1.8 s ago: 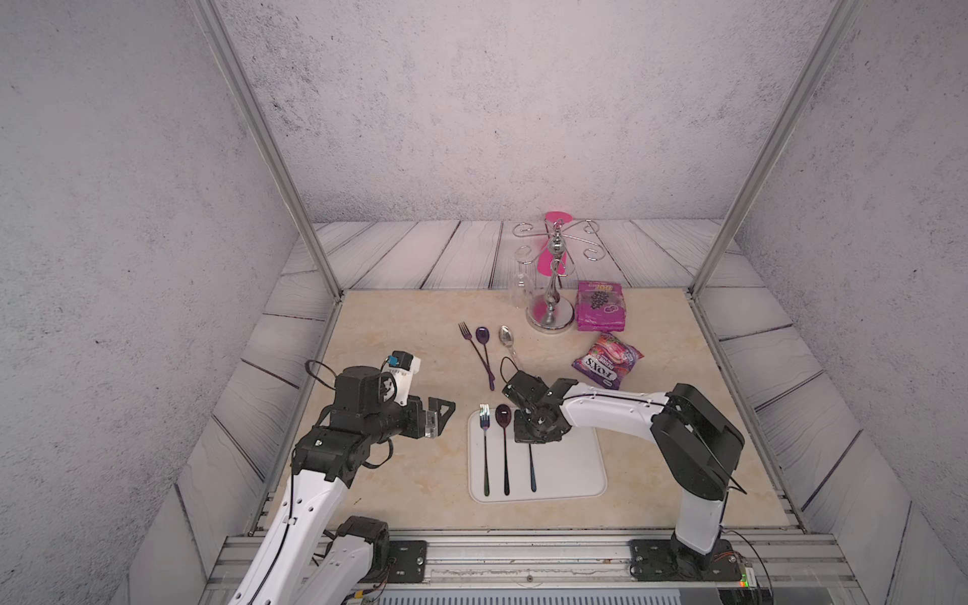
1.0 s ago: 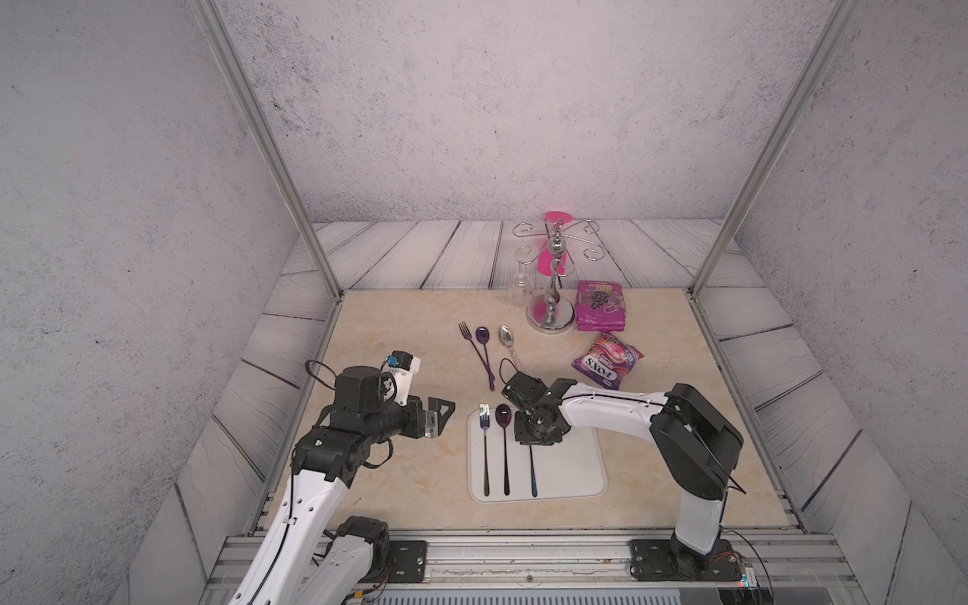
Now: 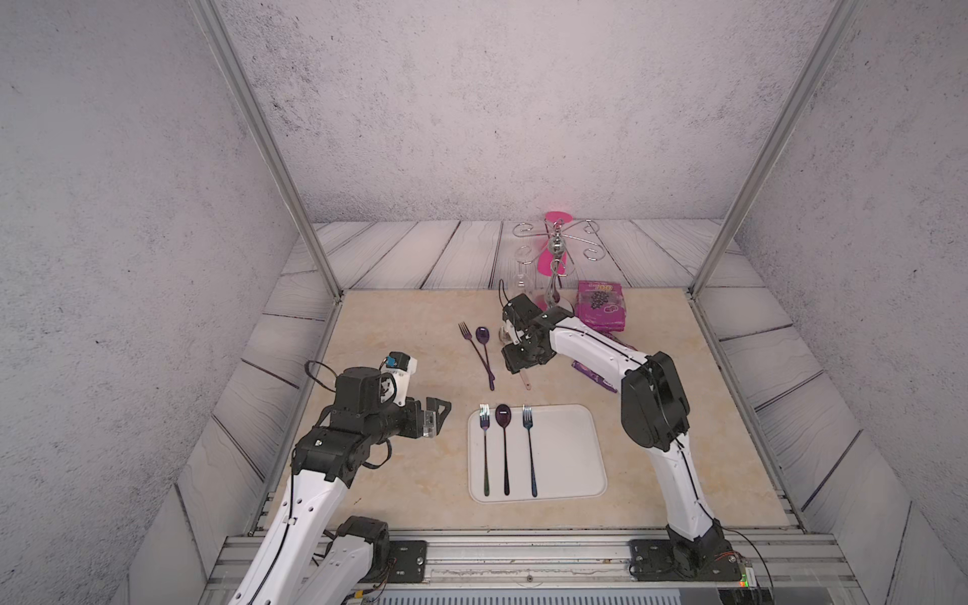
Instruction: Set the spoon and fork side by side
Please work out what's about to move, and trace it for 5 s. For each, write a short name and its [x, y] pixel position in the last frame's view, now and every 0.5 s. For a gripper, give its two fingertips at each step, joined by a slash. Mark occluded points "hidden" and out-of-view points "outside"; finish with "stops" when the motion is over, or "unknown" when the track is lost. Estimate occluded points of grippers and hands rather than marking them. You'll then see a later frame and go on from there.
silver spoon with pink handle: [514, 355] [516, 355] [516, 354] [529, 357] [552, 392] [555, 438] [552, 441] stops
robot's right gripper: [508, 368]/[527, 360] [506, 361]/[519, 356] [512, 357]/[514, 357] [516, 346]/[518, 345] [558, 409]/[560, 408] [550, 435]/[552, 435] [548, 439]/[550, 439] [548, 442]/[550, 442] [545, 444]/[552, 444] [538, 432]/[555, 430] [492, 380]/[505, 374]

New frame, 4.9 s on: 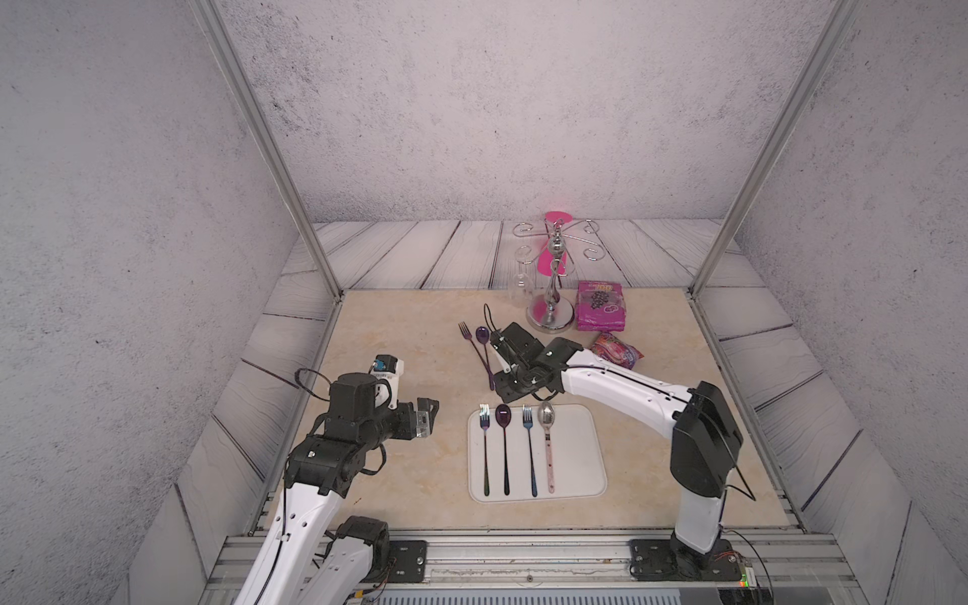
dark purple fork: [476, 349] [476, 349] [476, 349] [486, 355] [502, 359] [507, 360] [506, 360] [510, 351] [536, 341] [587, 421] [580, 447]
purple spoon: [486, 354] [486, 354] [486, 354] [494, 355] [509, 355] [516, 353] stops
robot's right gripper: [500, 390]/[513, 383] [476, 348]/[486, 344] [472, 357]/[483, 353] [484, 362]/[488, 361] [518, 373]/[523, 370] [506, 368]/[512, 363] [501, 359]/[504, 357] [504, 351]/[504, 351] [526, 317]/[527, 317] [591, 426]/[591, 426] [576, 440]/[577, 440]

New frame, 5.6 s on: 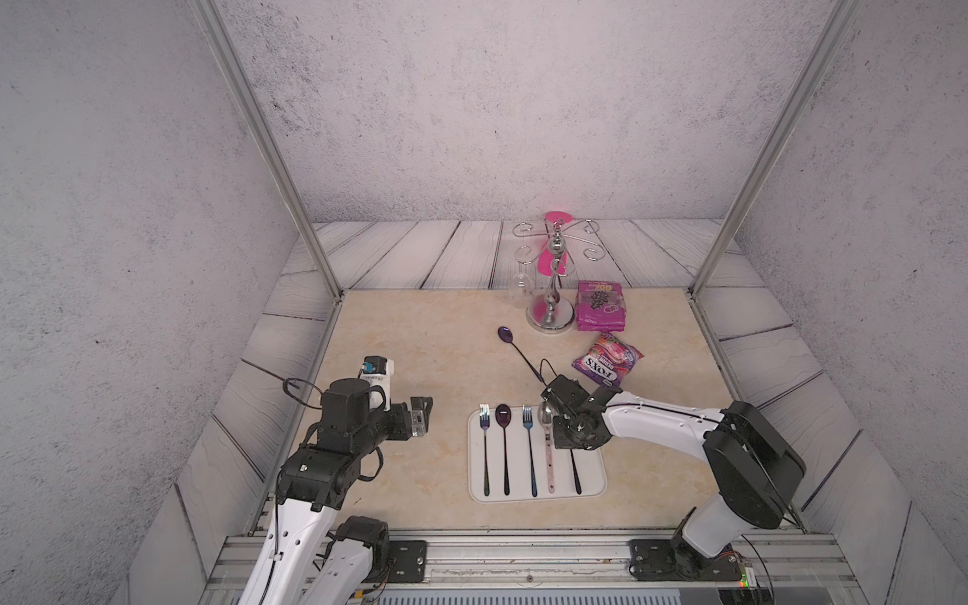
purple spoon: [517, 351] [517, 351] [517, 351] [517, 351] [517, 351] [517, 351] [517, 351] [517, 351] [516, 342] [515, 333] [548, 367]
robot's right gripper: [569, 439]/[570, 439] [569, 439]/[570, 439] [569, 439]/[569, 439] [567, 439]/[573, 439] [563, 429]/[577, 426] [528, 376]/[544, 366] [516, 355]/[528, 348] [516, 358]/[526, 351] [518, 352]/[519, 351] [516, 345]/[516, 345] [532, 347]/[532, 347]

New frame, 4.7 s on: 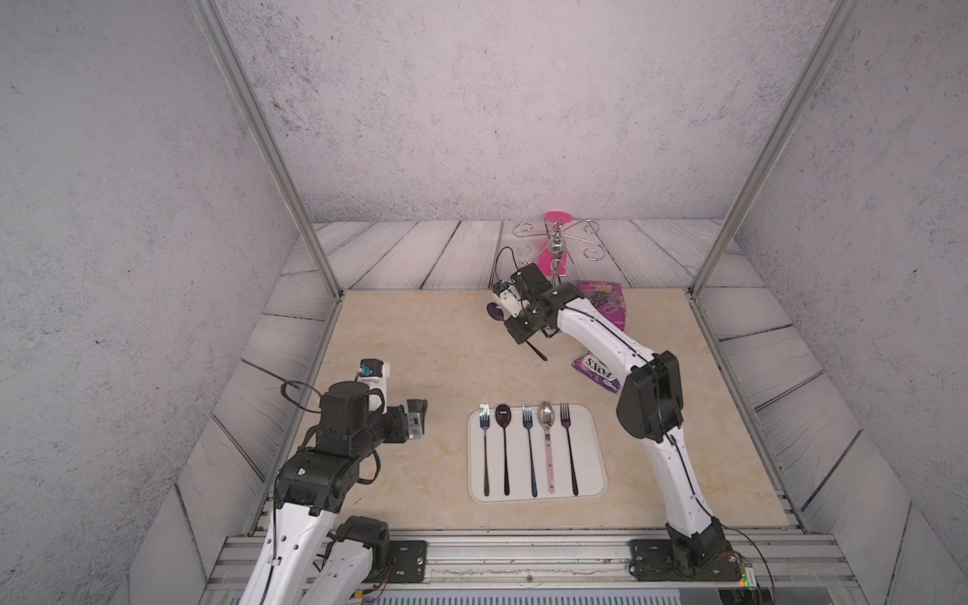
purple spoon: [514, 330] [570, 392] [594, 440] [588, 440] stops
robot's left gripper: [384, 405]/[426, 403] [383, 404]/[424, 403] [383, 404]/[425, 403] [384, 404]/[425, 403] [384, 404]/[426, 404] [384, 404]/[426, 404] [382, 405]/[424, 402] [372, 389]/[414, 382] [368, 375]/[407, 372] [367, 372]/[405, 369] [368, 365]/[405, 362]
robot's right gripper: [512, 330]/[512, 330] [565, 382]/[566, 382] [595, 436]/[596, 436] [588, 437]/[588, 437] [585, 440]/[586, 440] [586, 443]/[587, 443] [583, 437]/[596, 437] [597, 366]/[638, 361] [628, 371]/[667, 371] stops

